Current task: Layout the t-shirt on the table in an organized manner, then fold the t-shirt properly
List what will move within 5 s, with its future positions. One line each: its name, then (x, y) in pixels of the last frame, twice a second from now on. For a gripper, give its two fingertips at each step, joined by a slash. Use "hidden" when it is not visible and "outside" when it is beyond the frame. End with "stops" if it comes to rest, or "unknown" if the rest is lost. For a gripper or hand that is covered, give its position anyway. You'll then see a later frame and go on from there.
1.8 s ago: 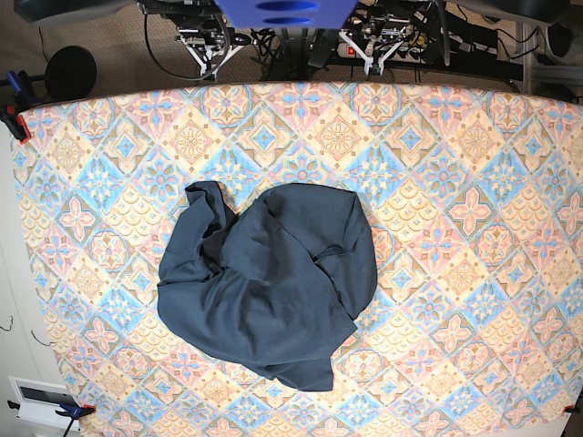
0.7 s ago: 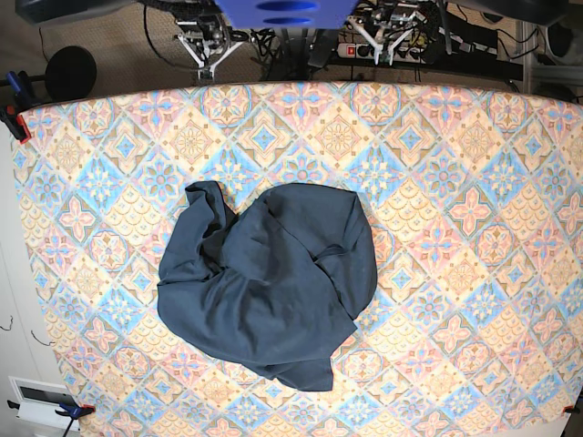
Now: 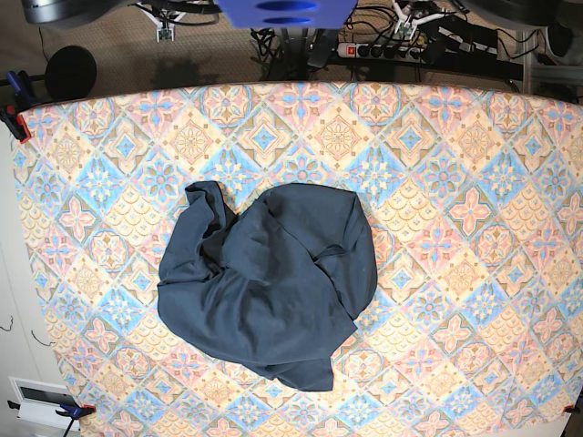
robot's left gripper: (407, 11)/(406, 11) (401, 9)/(400, 9) (393, 49)/(392, 49) (388, 119)/(387, 119) (377, 198)/(368, 195) (342, 244)/(323, 240) (303, 236)/(286, 233) (270, 228)/(254, 228) (248, 219)/(234, 220) (253, 219)/(238, 221) (241, 240)/(240, 240)
robot's right gripper: (176, 6)/(176, 6) (143, 25)/(143, 25) (100, 67)/(100, 67) (105, 105)/(105, 105) (105, 122)/(105, 122) (132, 128)/(132, 128) (133, 128)/(133, 128) (133, 132)/(133, 132) (132, 132)/(132, 132) (132, 137)/(132, 137) (132, 137)/(131, 137)

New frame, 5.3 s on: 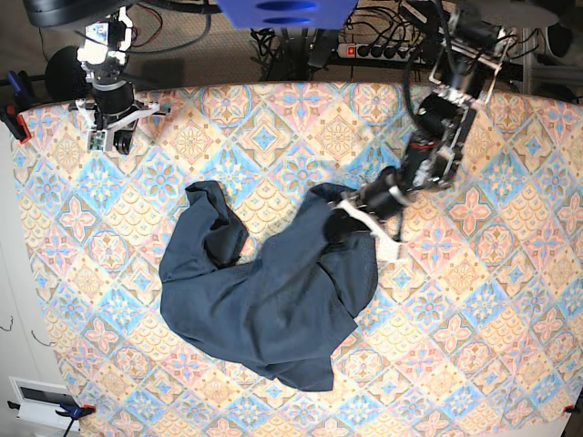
dark blue t-shirt: (270, 288) (284, 281) (334, 261) (343, 258) (343, 257) (343, 256) (345, 254) (339, 245) (320, 235) (304, 230) (297, 229)
robot's left gripper: (320, 232)/(319, 232) (441, 233)/(440, 233) (519, 213)/(518, 213) (536, 192)/(533, 194) (525, 184)/(520, 186) (521, 182)/(517, 185) (521, 181)/(517, 184) (505, 176)/(501, 178) (500, 182)/(496, 184) (445, 204)/(428, 209) (441, 189)/(419, 183)
robot's right gripper: (132, 142)/(132, 142) (166, 159)/(166, 159) (176, 186)/(166, 186) (216, 201)/(202, 200) (248, 189)/(234, 189) (262, 206)/(248, 207) (266, 189)/(266, 189) (192, 240)/(192, 240) (144, 224)/(144, 224) (135, 227)/(134, 226) (135, 227)/(135, 227)

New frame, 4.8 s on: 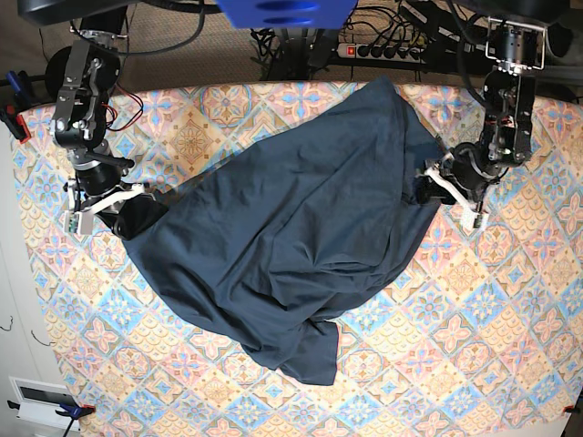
dark blue t-shirt: (297, 229) (297, 229) (312, 251) (349, 243) (358, 241) (359, 241) (359, 241) (359, 241) (362, 237) (366, 231) (370, 227)
robot's left gripper: (441, 194)/(421, 193) (438, 192)/(437, 192) (507, 220)/(506, 221) (534, 205)/(530, 206) (528, 201)/(522, 206) (548, 176)/(540, 195) (480, 186)/(468, 200) (461, 179)/(451, 188) (460, 147)/(459, 147) (482, 106)/(481, 106) (529, 134)/(510, 138)
robot's right gripper: (135, 226)/(134, 226) (135, 224)/(135, 224) (137, 213)/(136, 213) (94, 222)/(94, 222) (169, 217)/(161, 218) (206, 204)/(195, 207) stops

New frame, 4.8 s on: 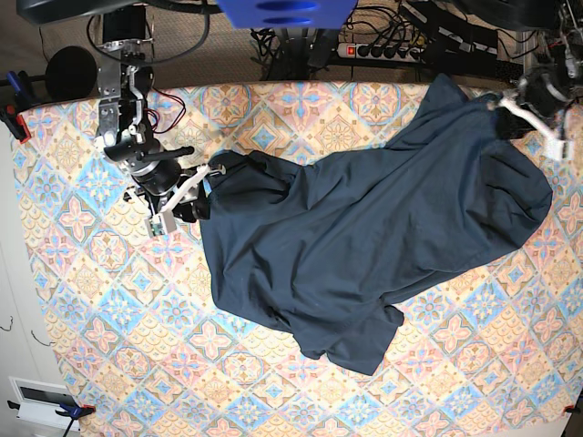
dark blue t-shirt: (370, 227) (370, 227) (370, 227) (370, 227) (376, 225) (384, 223) stops
robot's left gripper: (507, 124)/(498, 125) (541, 159)/(521, 173) (514, 183)/(499, 200) (503, 187)/(491, 202) (522, 245)/(522, 245) outside outside (550, 154)/(542, 180) (525, 147)/(518, 157) (513, 163)/(513, 164) (529, 147)/(510, 166)
robot's right gripper: (208, 205)/(197, 207) (208, 205)/(197, 207) (208, 205)/(197, 207) (208, 205)/(197, 208) (208, 205)/(198, 207) (217, 202)/(207, 204) (216, 218)/(205, 221) (210, 245)/(196, 247) (205, 250)/(192, 252) stops

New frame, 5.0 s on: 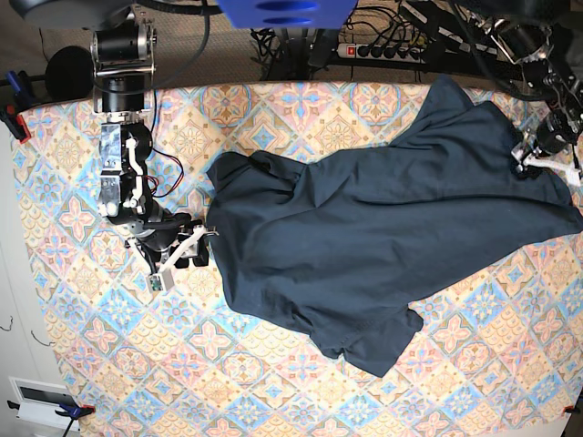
dark blue t-shirt: (384, 222) (376, 243) (374, 260) (386, 263) (389, 262) (392, 259) (395, 256) (406, 245) (411, 240) stops
robot's left gripper: (529, 147)/(510, 166) (484, 230)/(483, 231) (530, 307)/(529, 309) (551, 241)/(534, 259) (531, 184)/(516, 202) (500, 221)/(500, 221) (509, 158)/(508, 158) (508, 99)/(507, 99) (490, 88)/(482, 90) (511, 89)/(503, 91) (495, 96)/(481, 100)
robot's right gripper: (207, 251)/(190, 252) (207, 251)/(191, 252) (207, 246)/(191, 248) (253, 197)/(237, 204) (267, 179)/(251, 190) (266, 170)/(251, 180) (258, 173)/(242, 183) stops

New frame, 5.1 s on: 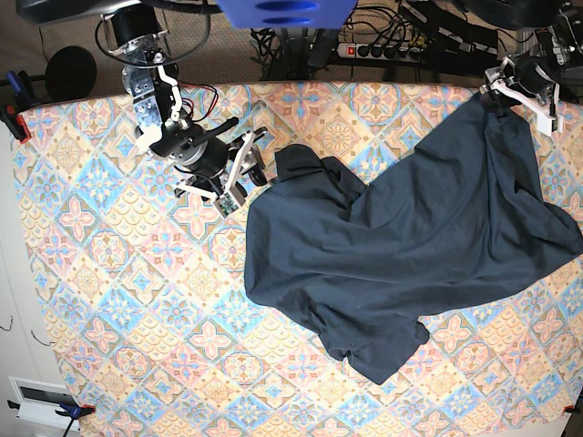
dark blue t-shirt: (411, 239) (411, 239) (411, 239) (411, 239) (411, 239) (413, 240) (414, 239) (413, 237) (413, 237) (408, 235) (377, 224)
robot's left gripper: (503, 92)/(482, 97) (500, 93)/(478, 101) (501, 98)/(479, 107) (495, 105)/(483, 110) (489, 107)/(488, 107) (533, 120)/(532, 121) (569, 123)/(568, 124) outside outside outside (575, 130)/(574, 130)
robot's right gripper: (259, 172)/(243, 182) (259, 172)/(243, 182) (259, 172)/(243, 182) (259, 172)/(243, 182) (259, 172)/(243, 182) (261, 174)/(245, 184) (281, 166)/(265, 177) (273, 161)/(258, 167) (290, 172)/(275, 176) (303, 164)/(298, 166) (202, 189)/(201, 189)

